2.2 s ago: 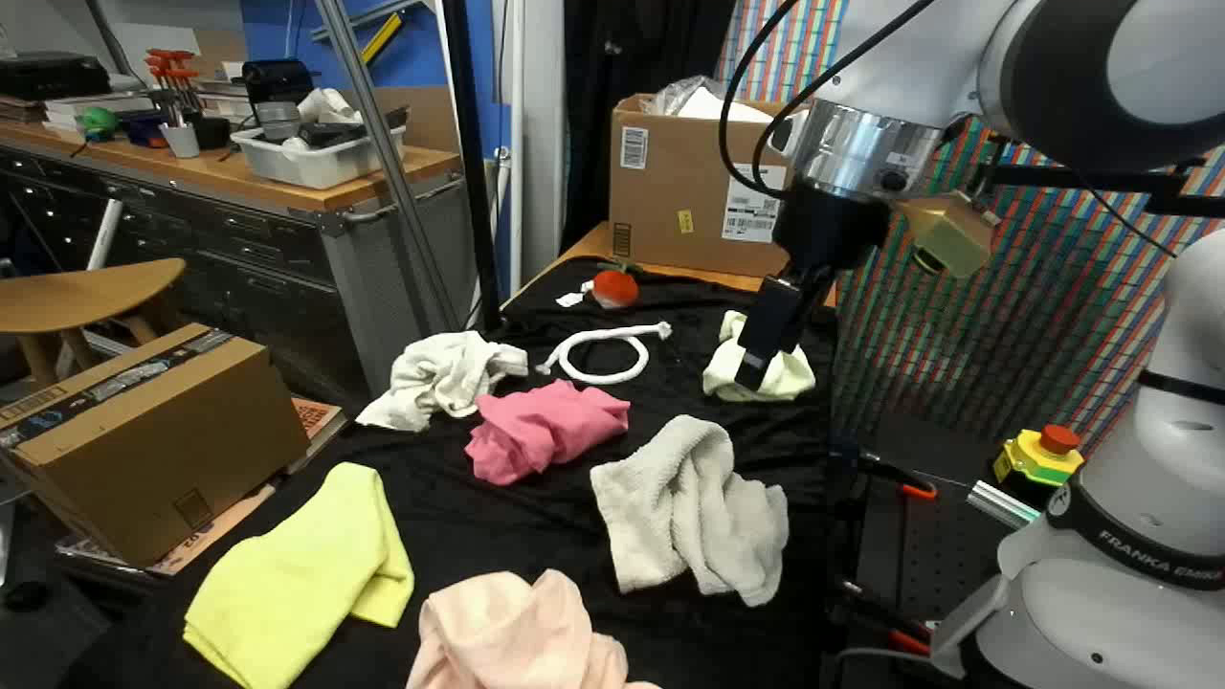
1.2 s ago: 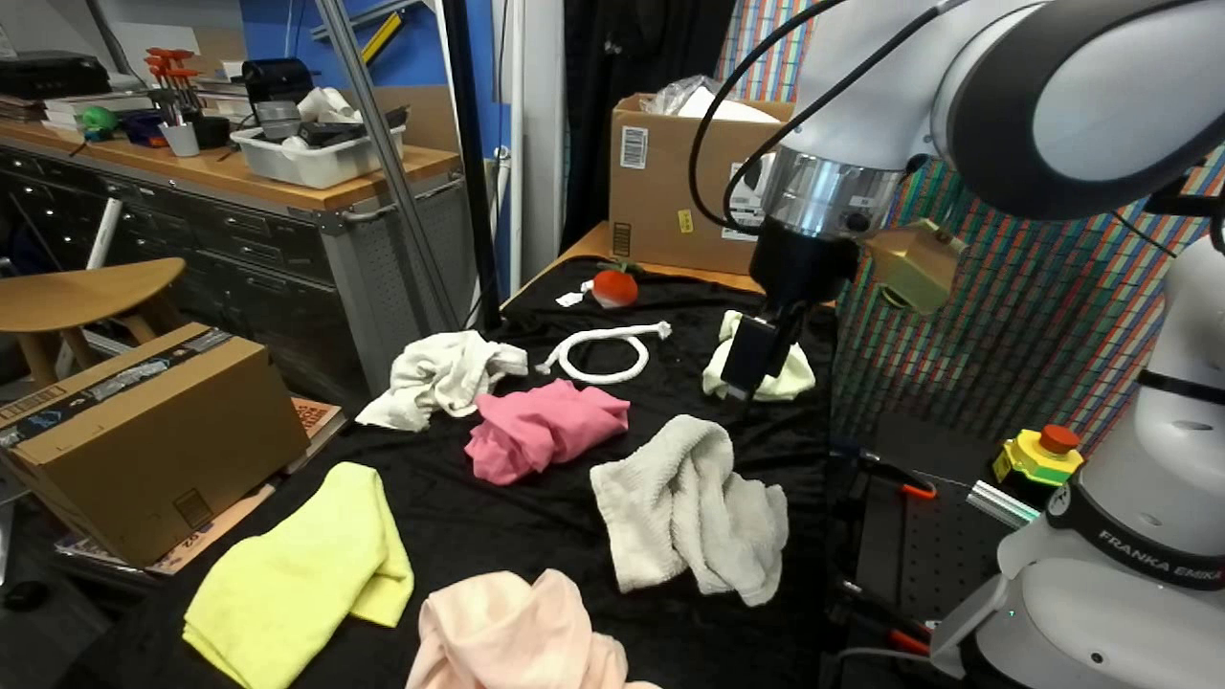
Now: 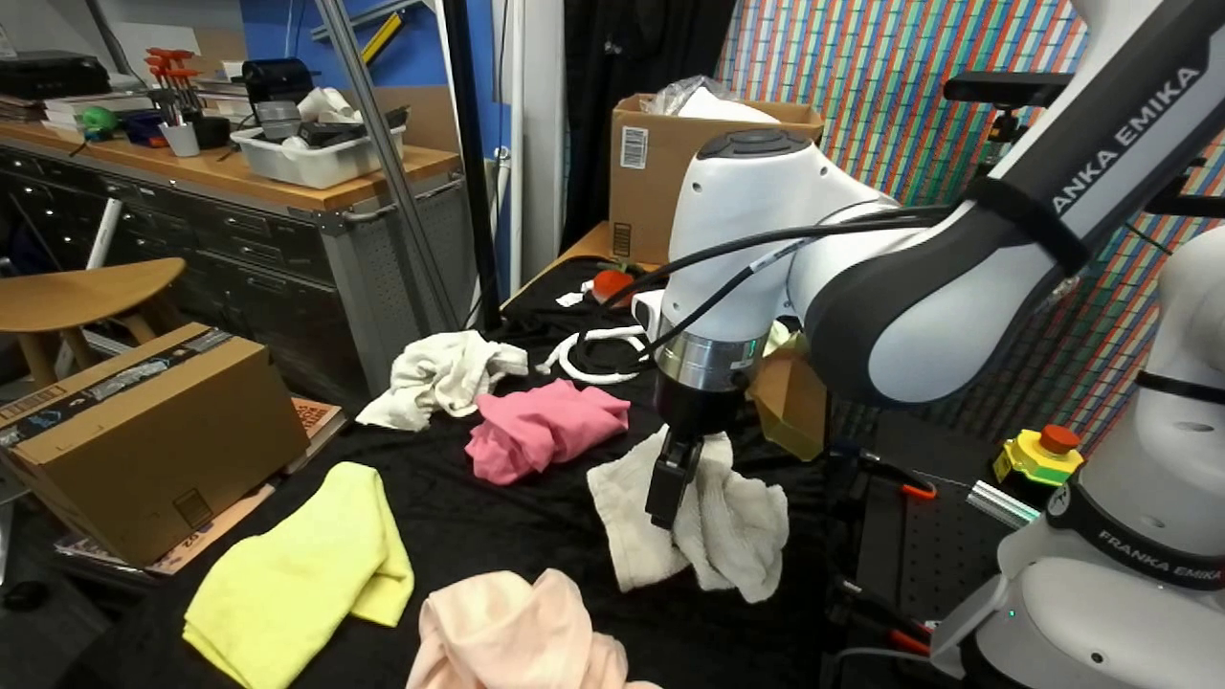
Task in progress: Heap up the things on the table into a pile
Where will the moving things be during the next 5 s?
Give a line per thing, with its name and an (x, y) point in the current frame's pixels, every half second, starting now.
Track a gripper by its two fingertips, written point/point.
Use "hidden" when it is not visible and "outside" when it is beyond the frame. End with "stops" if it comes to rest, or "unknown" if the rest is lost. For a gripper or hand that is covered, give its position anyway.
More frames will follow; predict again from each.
light gray towel: (687, 509) (685, 508) (683, 507) (680, 502) (658, 452) (647, 353) (626, 304) (606, 282) (597, 333) stops
gripper: (684, 462)/(662, 522) (679, 455)/(659, 516) (672, 475)/(661, 508) (666, 497)/(663, 505) (652, 435)/(648, 440) (647, 319)/(642, 323) (626, 249)/(620, 251) (606, 234)/(598, 236) (611, 235)/(576, 246) (589, 259)/(541, 282) (543, 316)/(497, 351)

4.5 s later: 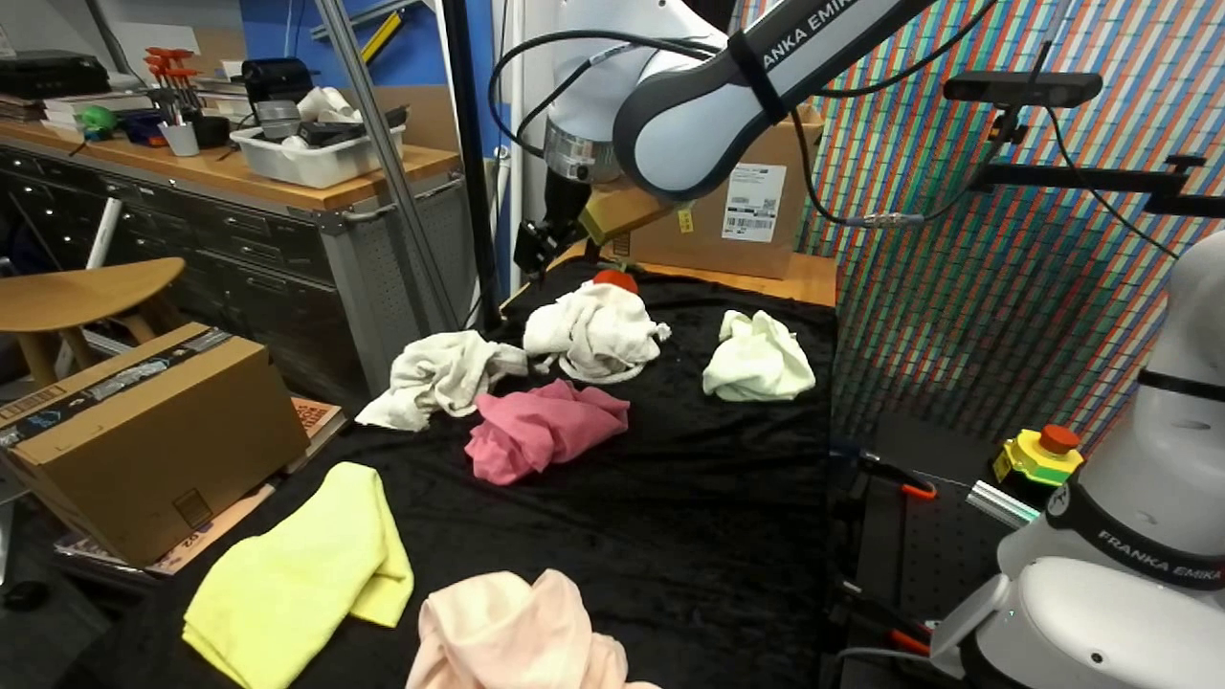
white cloth: (440, 377) (440, 377) (440, 377) (440, 377) (440, 377) (440, 377) (440, 377) (440, 377) (456, 366) (473, 354) (520, 331)
gripper: (587, 262)/(538, 286) (541, 318)/(495, 354) (509, 324)/(466, 364) (491, 339)/(449, 376) (480, 344)/(439, 379) (491, 354)/(453, 389) (482, 361)/(454, 384) (468, 373)/(463, 378) (473, 372)/(469, 376) (498, 304)/(494, 308) (579, 258)/(575, 262)

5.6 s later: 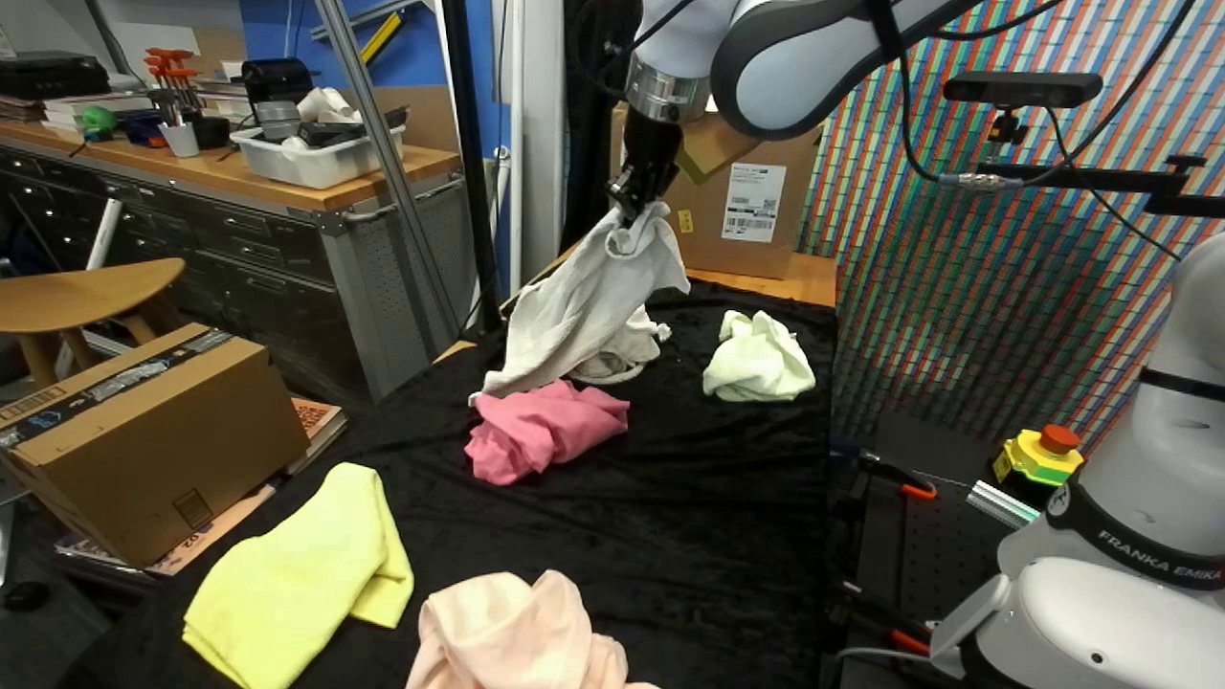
white cloth: (586, 300) (589, 329) (590, 339) (590, 339) (590, 339) hidden hidden hidden hidden (590, 339) (590, 339)
gripper: (635, 223)/(630, 226) (638, 236)/(620, 251) (628, 248)/(590, 285) (587, 328)/(553, 381) (545, 399)/(511, 465) (493, 433)/(455, 506) (424, 469)/(378, 555) (389, 501)/(333, 589) (385, 504)/(317, 582) (397, 513)/(323, 580) (394, 514)/(316, 572)

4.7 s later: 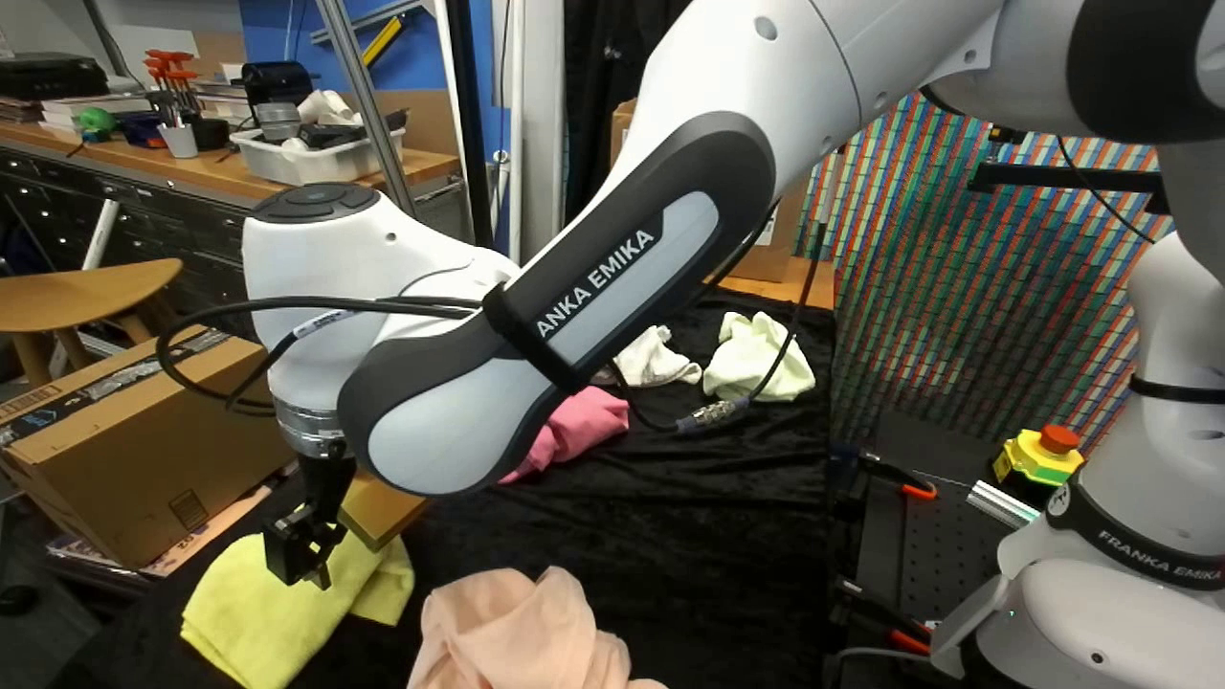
yellow cloth: (304, 580) (304, 580) (300, 582) (290, 589) (280, 596) (267, 606) (247, 611) (233, 535) (301, 432) (384, 368) (473, 332)
gripper: (399, 514)/(324, 577) (389, 514)/(308, 571) (376, 529)/(291, 587) (356, 547)/(265, 606) (340, 559)/(290, 590) (312, 578)/(303, 583) (284, 578)/(274, 584) (274, 491)/(264, 494) (331, 379)/(323, 378) (408, 337)/(401, 336) (508, 302)/(502, 301)

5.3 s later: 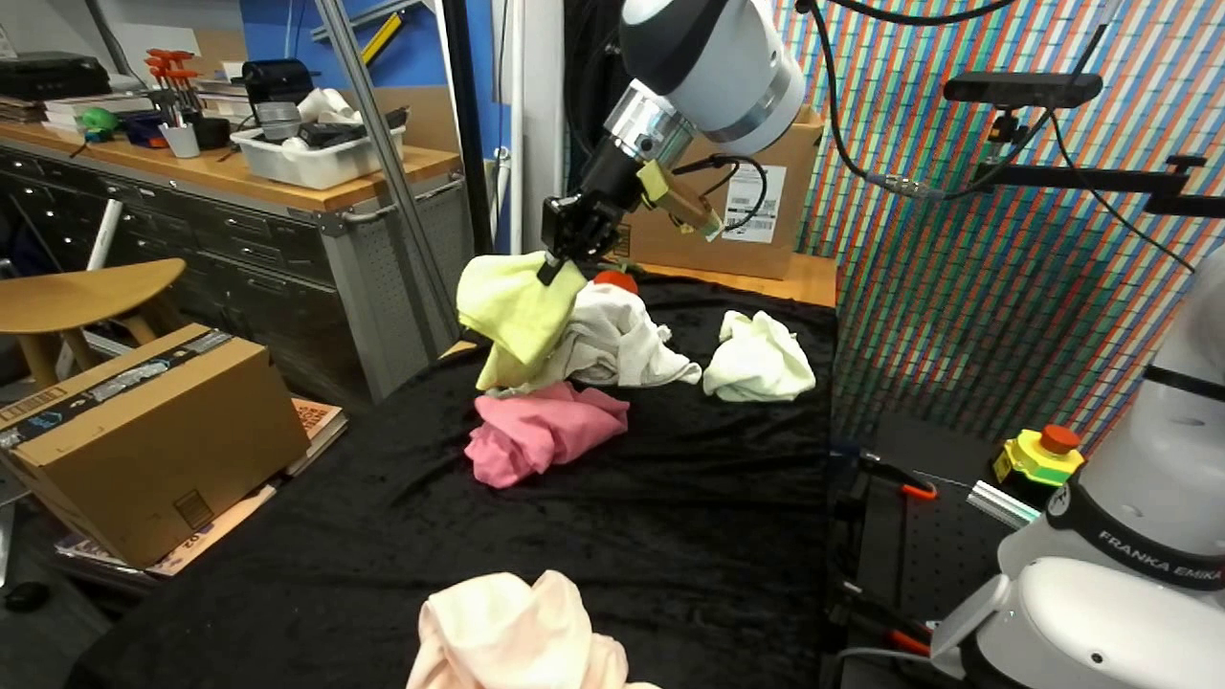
yellow cloth: (521, 312) (563, 312) (593, 331) (598, 344) (599, 354) stops
gripper: (550, 283)/(545, 282) (600, 280)/(596, 280) (633, 301)/(627, 303) (650, 285)/(619, 297) (655, 249)/(612, 264) (646, 225)/(601, 236) (633, 223)/(590, 232) (633, 225)/(594, 236) (633, 241)/(595, 252) (637, 255)/(600, 267) (639, 266)/(602, 277)

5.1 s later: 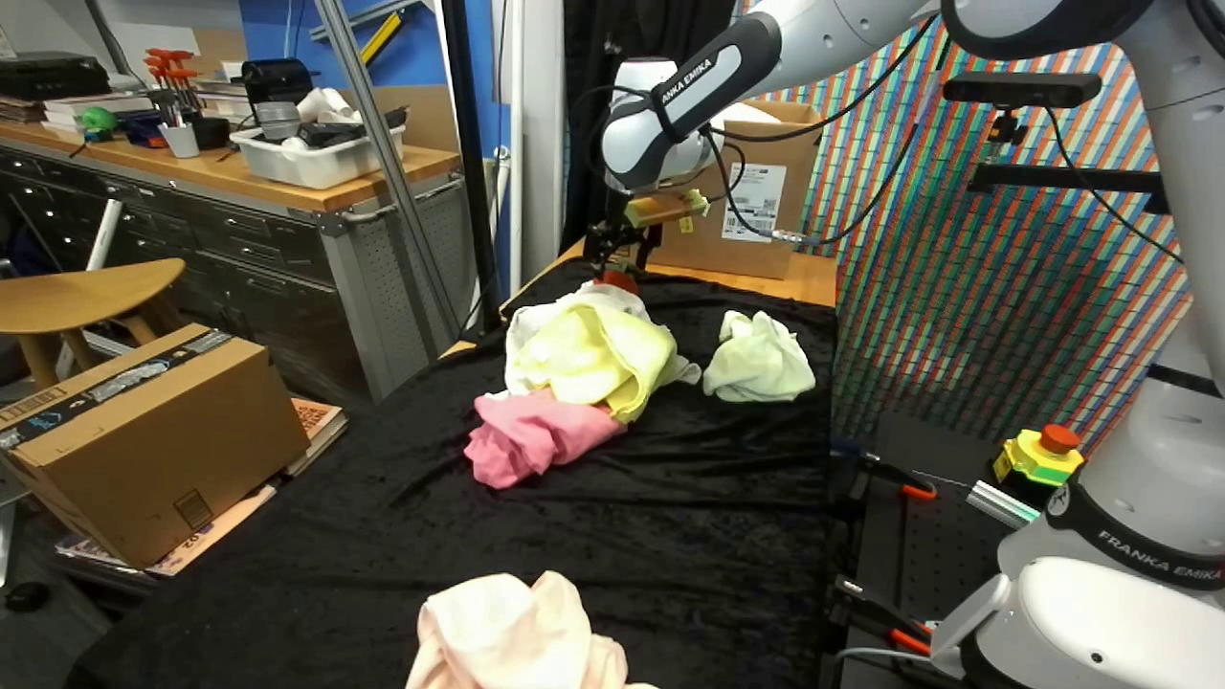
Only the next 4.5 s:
gripper: (640, 268)/(602, 279) (640, 276)/(602, 287) (639, 280)/(601, 292) (636, 284)/(599, 296) (629, 272)/(591, 282) (630, 277)/(593, 287) (637, 278)/(599, 286) (639, 278)/(602, 285) (628, 285)/(610, 288) (619, 285)/(611, 287)

